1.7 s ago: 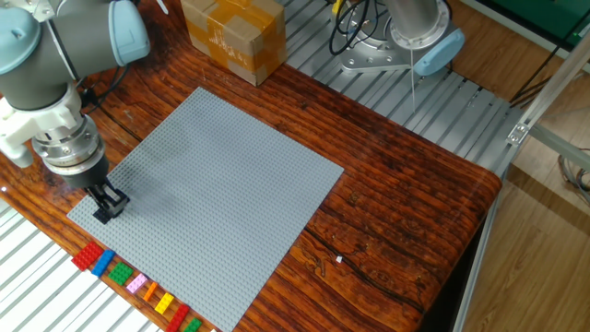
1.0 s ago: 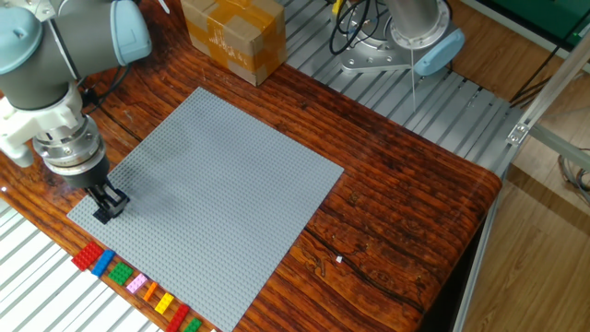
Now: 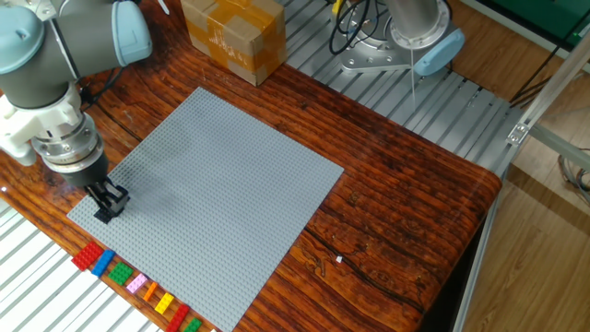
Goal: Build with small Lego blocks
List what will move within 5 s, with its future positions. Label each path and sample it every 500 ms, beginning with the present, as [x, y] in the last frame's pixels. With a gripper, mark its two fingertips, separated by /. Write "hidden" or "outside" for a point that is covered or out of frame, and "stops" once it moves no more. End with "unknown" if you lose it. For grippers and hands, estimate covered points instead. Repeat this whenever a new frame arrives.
gripper: [106, 207]/[106, 207] [104, 207]/[103, 207] [100, 207]/[100, 206] [103, 209]/[102, 208] [106, 211]/[106, 210] [107, 210]/[106, 210] [107, 211]/[106, 210] [112, 210]/[102, 203] [112, 209]/[99, 200] stops

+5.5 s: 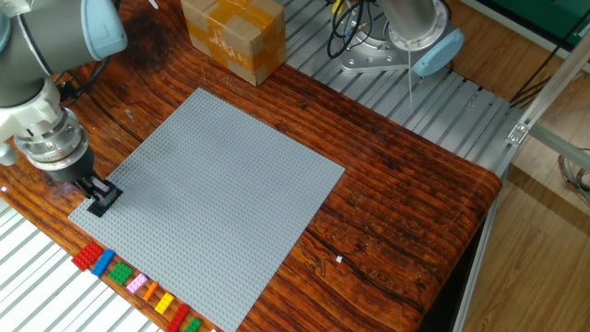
gripper: [108, 206]/[93, 197] [103, 204]/[96, 199] [102, 202]/[101, 201] [101, 200]/[101, 199] [98, 202]/[98, 201] [97, 205]/[97, 205] [97, 208]/[97, 208] [97, 210]/[97, 210] [96, 212]/[95, 211] [94, 212]/[94, 211] [98, 205]/[96, 203]

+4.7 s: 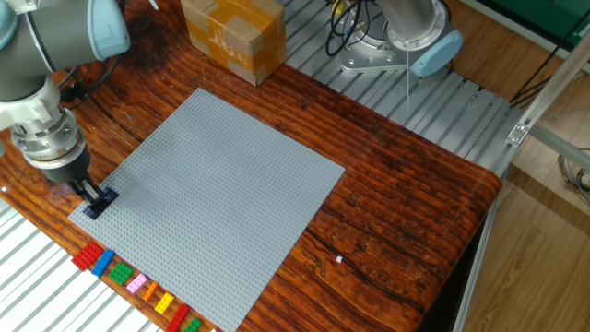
gripper: [96, 209]/[95, 209] [97, 202]/[97, 202] [99, 201]/[99, 201] [101, 203]/[101, 203] [101, 208]/[101, 208] [101, 205]/[101, 205] [103, 198]/[102, 197] [108, 196]/[108, 195] [111, 195]/[111, 194] stops

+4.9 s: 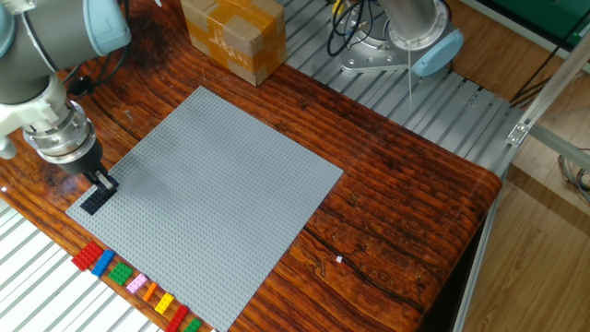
gripper: [111, 192]/[110, 191] [109, 192]/[109, 191] [105, 199]/[103, 196] [99, 217]/[92, 208] [92, 228]/[83, 218] [88, 238]/[78, 228] [93, 248]/[80, 237] [94, 253]/[81, 242] [90, 248]/[79, 239] [87, 243]/[78, 235] [81, 233]/[78, 230]

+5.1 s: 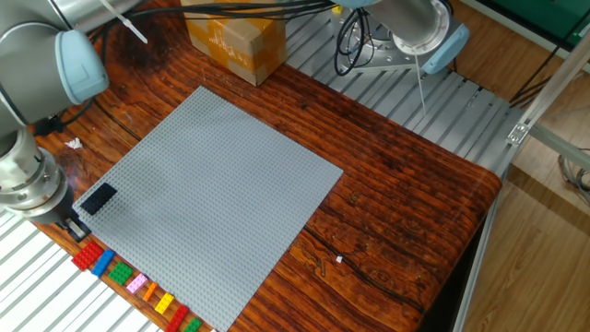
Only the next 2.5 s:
gripper: [80, 232]/[78, 230] [79, 225]/[79, 225] [88, 221]/[88, 220] [95, 222]/[94, 222] [105, 226]/[105, 226] [109, 226]/[109, 226]

